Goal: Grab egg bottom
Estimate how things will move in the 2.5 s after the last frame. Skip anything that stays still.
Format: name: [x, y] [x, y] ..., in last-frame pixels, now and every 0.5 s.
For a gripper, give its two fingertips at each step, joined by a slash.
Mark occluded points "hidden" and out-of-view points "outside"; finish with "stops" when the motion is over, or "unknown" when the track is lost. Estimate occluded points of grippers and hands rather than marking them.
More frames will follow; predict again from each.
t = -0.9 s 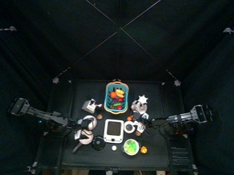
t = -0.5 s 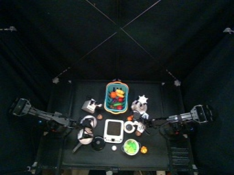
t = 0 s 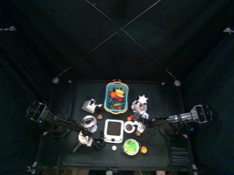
robot's left gripper: [106, 138]/[103, 147] [116, 143]/[112, 152] [118, 145]/[114, 153] [117, 146]/[113, 154] stops

